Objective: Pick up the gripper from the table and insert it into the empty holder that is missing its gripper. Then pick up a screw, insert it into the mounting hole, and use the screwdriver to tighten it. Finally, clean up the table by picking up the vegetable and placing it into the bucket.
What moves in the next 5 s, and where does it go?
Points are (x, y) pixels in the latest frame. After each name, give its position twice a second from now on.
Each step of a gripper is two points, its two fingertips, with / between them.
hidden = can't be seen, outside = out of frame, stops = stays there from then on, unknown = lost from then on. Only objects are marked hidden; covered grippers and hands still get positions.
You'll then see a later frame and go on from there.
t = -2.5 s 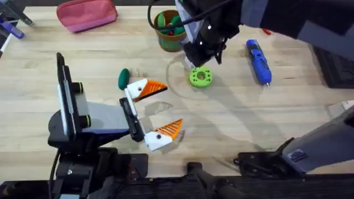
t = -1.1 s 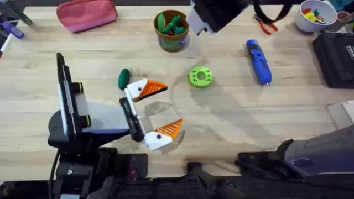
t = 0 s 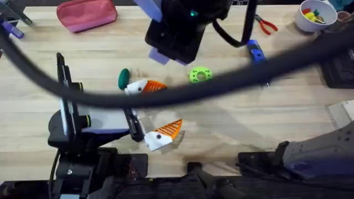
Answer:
right gripper: (170, 58)/(173, 59) (159, 70)/(161, 70) (149, 77)/(152, 78) (147, 80)/(149, 81) (145, 83)/(147, 84) (144, 85)/(146, 85) (142, 87)/(144, 87) (140, 88)/(142, 88) stops

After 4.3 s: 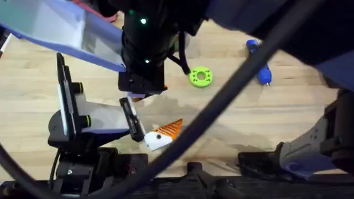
right gripper: (139, 88)/(142, 89) (139, 88)/(142, 89) (139, 89)/(141, 89) (139, 88)/(141, 89) (139, 89)/(141, 89) (139, 89)/(141, 89) (139, 89)/(141, 90) (138, 89)/(141, 90) (137, 92)/(146, 86) (136, 95)/(152, 81) (144, 88)/(170, 67)

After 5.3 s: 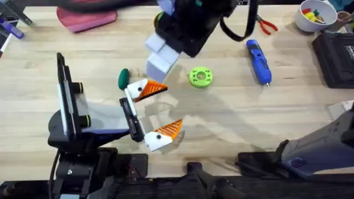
small black screw: (140, 89) (140, 89) (140, 89) (140, 89) (140, 89) (142, 95) (146, 104) stops
left gripper: (168, 87)/(183, 119) (168, 87)/(183, 119) (168, 87)/(183, 119) (168, 87)/(183, 119) (168, 87)/(183, 119) (170, 93)/(180, 113) (175, 102)/(175, 103) stops
right gripper: (159, 75)/(191, 53) (190, 66)/(225, 48) (234, 56)/(273, 52) (236, 54)/(275, 52) (237, 53)/(277, 52) (237, 53)/(277, 52) (239, 53)/(277, 51) (243, 51)/(278, 49) (246, 50)/(280, 48) (244, 51)/(274, 48) (242, 54)/(272, 52)

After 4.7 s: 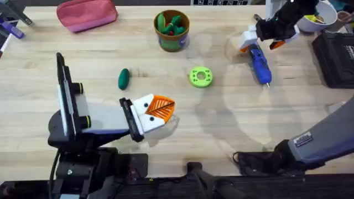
blue electric screwdriver: (259, 62) (259, 62) (259, 62) (259, 62) (259, 62) (259, 63) (263, 46) (261, 28) (250, 16) (240, 10) (233, 9)
right gripper: (241, 51)/(270, 49) (243, 55)/(273, 54) (241, 61)/(269, 58) (241, 62)/(267, 60) (249, 60)/(266, 60) (250, 61)/(266, 61) (253, 42)/(270, 44) (251, 17)/(269, 21) (241, 1)/(259, 3) (232, 0)/(249, 0) (227, 0)/(238, 0)

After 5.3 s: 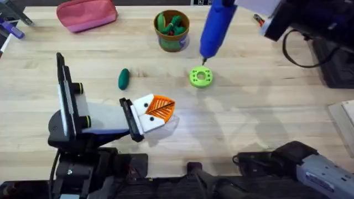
blue electric screwdriver: (220, 12) (204, 23) (188, 35) (186, 38) (184, 40) (180, 40) (178, 42) (173, 46) (162, 48) (148, 48) (134, 48)
right gripper: (215, 0)/(223, 0) (199, 6)/(201, 11) (182, 11)/(178, 22) (181, 15)/(177, 28) (178, 19)/(175, 33) (175, 23)/(171, 39) (173, 25)/(170, 42) (168, 29)/(165, 48) (156, 34)/(154, 55) (142, 38)/(140, 61) (127, 42)/(127, 66)

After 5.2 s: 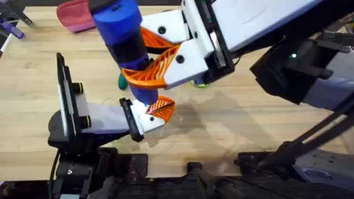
blue electric screwdriver: (128, 49) (124, 51) (120, 54) (118, 55) (118, 55) (117, 54) (116, 57) stops
right gripper: (121, 44)/(121, 69) (118, 46)/(118, 71) (114, 49)/(115, 74) (112, 50)/(113, 74) (112, 50)/(113, 74) (112, 49)/(113, 73) (111, 53)/(112, 75) stops

